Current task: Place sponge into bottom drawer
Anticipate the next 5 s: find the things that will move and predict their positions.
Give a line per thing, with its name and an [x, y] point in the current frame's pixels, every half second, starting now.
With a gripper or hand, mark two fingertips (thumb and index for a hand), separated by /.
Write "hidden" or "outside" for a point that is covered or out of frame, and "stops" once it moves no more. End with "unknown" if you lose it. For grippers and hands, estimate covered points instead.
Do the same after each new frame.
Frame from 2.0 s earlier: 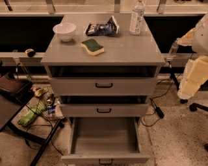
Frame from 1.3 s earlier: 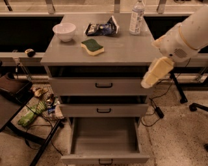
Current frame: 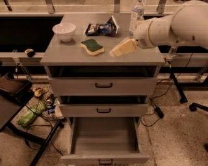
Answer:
robot gripper: [111, 54]/[131, 26] [105, 55]/[125, 28] [95, 54]/[115, 31] [86, 54]/[105, 35] [84, 54]/[102, 37] [81, 54]/[99, 39] [83, 51]/[95, 43] [84, 50]/[94, 43] [84, 50]/[94, 43] [85, 50]/[95, 43] [90, 53]/[100, 43]

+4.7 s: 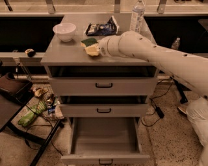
green and yellow sponge: [92, 46] [97, 48] [106, 58] [114, 72] [118, 81] [116, 94] [114, 106] [115, 122] [116, 131] [114, 132] [108, 134]
robot gripper: [85, 50]/[96, 42] [92, 55]/[103, 43] [102, 66]/[112, 52] [112, 79]/[120, 65] [117, 89]/[124, 75] [115, 102]/[121, 88] [113, 114]/[118, 100] [114, 131]/[119, 116] [115, 140]/[118, 125] [113, 141]/[117, 126] [107, 142]/[110, 128]

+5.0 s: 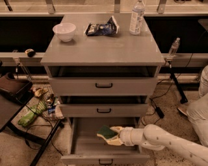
green and yellow sponge: [108, 134] [101, 135] [96, 135] [92, 137] [87, 138] [87, 138] [86, 139] [87, 139] [89, 141] stops
robot gripper: [107, 142]/[110, 128] [100, 142]/[104, 130] [96, 142]/[98, 131] [91, 142]/[94, 132] [86, 144]/[88, 133] [86, 144]/[89, 133] [86, 145]/[88, 134] [86, 147]/[90, 132] [87, 151]/[93, 127] [93, 153]/[98, 127] [102, 156]/[105, 127]
human hand: outside outside [198, 109]/[198, 114] [197, 111]/[198, 118] [195, 106]/[195, 114] [194, 106]/[193, 114] outside outside outside outside outside

